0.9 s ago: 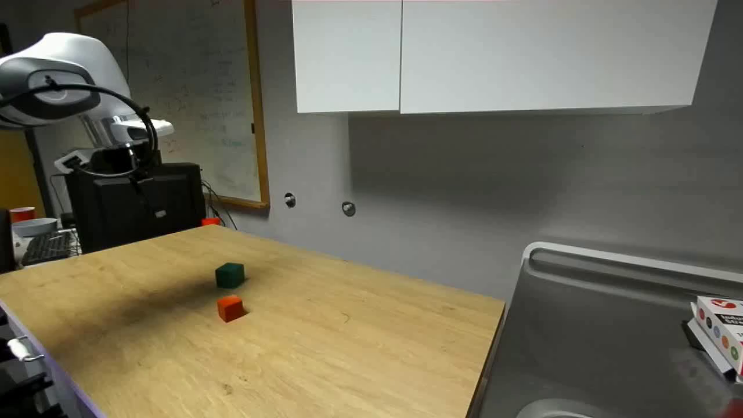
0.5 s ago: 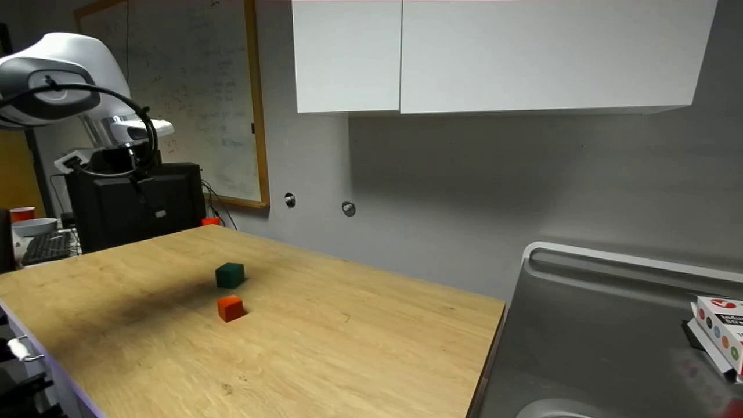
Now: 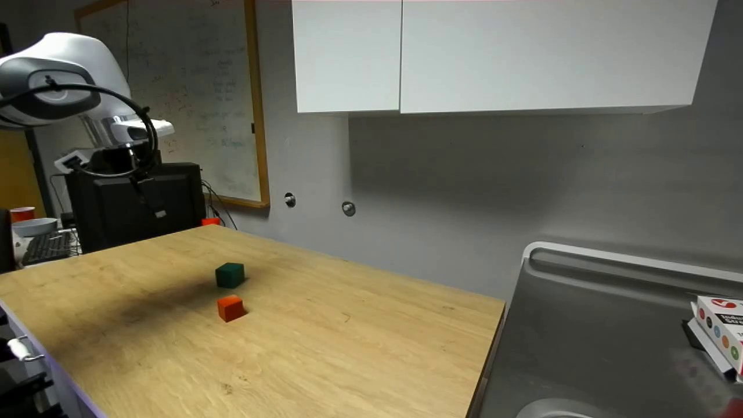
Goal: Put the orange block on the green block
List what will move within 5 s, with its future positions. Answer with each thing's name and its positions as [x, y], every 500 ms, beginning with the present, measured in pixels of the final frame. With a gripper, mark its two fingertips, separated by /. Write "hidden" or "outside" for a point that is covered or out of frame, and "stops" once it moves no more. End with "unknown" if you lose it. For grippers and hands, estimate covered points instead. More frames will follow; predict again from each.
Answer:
orange block: [230, 309] [230, 309] [230, 309] [230, 309] [230, 309] [230, 309] [232, 305] [236, 285] [233, 259] [229, 257] [226, 256]
gripper: [166, 226]/[157, 217] [181, 241]/[176, 230] [204, 274]/[201, 258] [232, 287]/[222, 270] [242, 299]/[228, 282] [236, 323]/[224, 307] [235, 320]/[228, 312] [242, 296]/[235, 289] [237, 266]/[229, 262] [228, 259]/[219, 256] [232, 264]/[222, 262]

